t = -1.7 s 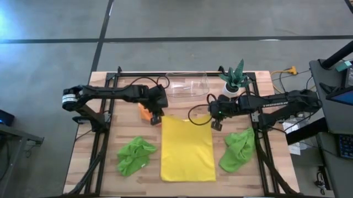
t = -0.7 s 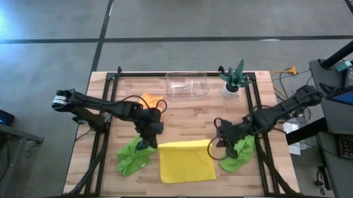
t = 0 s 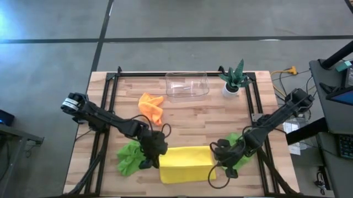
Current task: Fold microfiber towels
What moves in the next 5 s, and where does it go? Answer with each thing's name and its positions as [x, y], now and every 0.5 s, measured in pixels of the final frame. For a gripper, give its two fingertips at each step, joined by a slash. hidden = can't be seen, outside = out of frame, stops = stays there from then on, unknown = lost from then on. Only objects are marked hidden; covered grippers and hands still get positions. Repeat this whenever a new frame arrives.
robot's left gripper: [158, 169]/[158, 169] [160, 170]/[160, 170] [159, 174]/[159, 174] [163, 176]/[163, 176] [163, 177]/[163, 177] [163, 177]/[163, 177] [163, 177]/[163, 177] [163, 177]/[163, 177] [164, 177]/[164, 177] [164, 177]/[164, 177] [173, 168]/[173, 168]
robot's right gripper: [218, 166]/[218, 166] [220, 166]/[220, 166] [220, 169]/[220, 169] [216, 174]/[216, 174] [214, 173]/[213, 169] [211, 176]/[210, 172] [210, 173]/[210, 168] [208, 173]/[207, 169] [209, 172]/[209, 170] [214, 166]/[214, 166] [221, 153]/[221, 153]

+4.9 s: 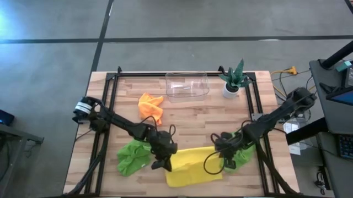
yellow microfiber towel: [193, 166] [192, 159] [192, 152] [191, 142] [191, 146] [191, 151] [191, 153] [191, 155] [191, 156] stops
robot's left gripper: [172, 171]/[172, 171] [173, 150]/[173, 150] [168, 119]/[168, 119] [166, 111]/[166, 111] [167, 122]/[167, 122] [165, 138]/[165, 138] [166, 148]/[166, 148] [166, 153]/[166, 153] [166, 156]/[166, 156] [167, 161]/[167, 161] [167, 167]/[167, 167]
robot's right gripper: [219, 157]/[219, 157] [218, 137]/[218, 137] [214, 121]/[214, 121] [215, 110]/[215, 110] [215, 119]/[215, 119] [217, 131]/[217, 131] [218, 142]/[218, 142] [219, 151]/[219, 151] [218, 157]/[218, 157] [217, 165]/[217, 165] [219, 169]/[219, 169]

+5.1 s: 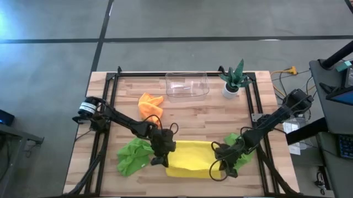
yellow microfiber towel: [192, 159] [192, 162] [193, 163] [193, 164] [194, 165] [194, 165] [191, 161] [189, 144] [189, 136] stops
robot's left gripper: [168, 168]/[168, 168] [168, 170]/[168, 170] [168, 172]/[168, 172] [168, 171]/[168, 171] [171, 164]/[171, 167] [179, 148]/[179, 152] [176, 144]/[176, 148] [172, 130]/[172, 133] [169, 121]/[170, 125] [171, 114]/[172, 118] [172, 120]/[173, 124]
robot's right gripper: [220, 170]/[220, 170] [220, 175]/[220, 175] [219, 180]/[219, 180] [221, 183]/[221, 183] [222, 180]/[222, 178] [212, 156]/[212, 154] [207, 150]/[207, 148] [204, 133]/[204, 131] [206, 124]/[207, 122] [209, 122]/[210, 120] [213, 138]/[213, 136]

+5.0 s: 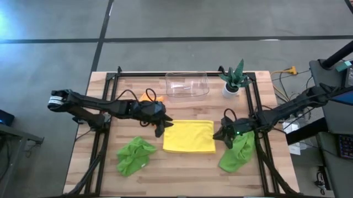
robot's left gripper: [172, 120]/[173, 124] [172, 124]/[172, 127] [172, 123]/[172, 127] [170, 132]/[169, 136] [173, 143]/[173, 146] [181, 124]/[181, 128] [178, 129]/[177, 133] [176, 141]/[176, 145] [183, 141]/[183, 145] [179, 126]/[180, 130] [176, 137]/[176, 140]
robot's right gripper: [213, 138]/[213, 136] [207, 138]/[207, 137] [195, 147]/[197, 145] [203, 144]/[205, 142] [203, 132]/[204, 130] [199, 138]/[201, 137] [206, 139]/[208, 139] [204, 133]/[206, 131] [198, 128]/[200, 126] [199, 137]/[201, 135] [201, 133]/[202, 132]

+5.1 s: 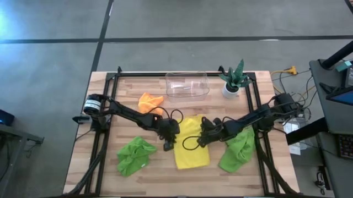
robot's left gripper: [176, 138]/[176, 142] [172, 129]/[173, 132] [169, 127]/[170, 130] [167, 123]/[170, 124] [170, 123]/[173, 124] [173, 123]/[174, 123] [176, 122]/[176, 122] stops
robot's right gripper: [201, 132]/[202, 131] [204, 125]/[206, 124] [202, 115]/[205, 114] [197, 116]/[200, 114] [202, 114]/[204, 112] [202, 114]/[204, 112] [200, 120]/[203, 118] [203, 118]/[206, 117] [203, 119]/[206, 118] [200, 120]/[202, 119] [203, 119]/[203, 119]

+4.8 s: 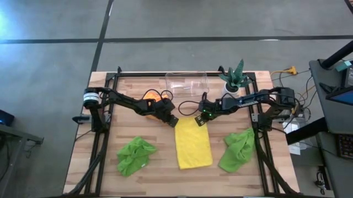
yellow microfiber towel: [193, 142] [193, 142] [193, 141] [192, 140] [192, 141] [192, 144] [192, 149] [192, 154] [192, 157] stops
robot's left gripper: [177, 122]/[177, 122] [181, 119]/[181, 119] [182, 115]/[182, 115] [182, 119]/[182, 119] [180, 121]/[180, 121] [178, 127]/[178, 127] [178, 136]/[178, 136] [178, 143]/[178, 143] [175, 157]/[175, 157] [179, 162]/[179, 162] [179, 164]/[179, 164]
robot's right gripper: [203, 120]/[203, 120] [199, 117]/[199, 117] [200, 115]/[200, 115] [204, 120]/[204, 120] [204, 125]/[204, 125] [204, 130]/[205, 130] [205, 139]/[205, 139] [206, 151]/[206, 151] [206, 157]/[206, 157] [209, 160]/[209, 160] [210, 164]/[210, 164]

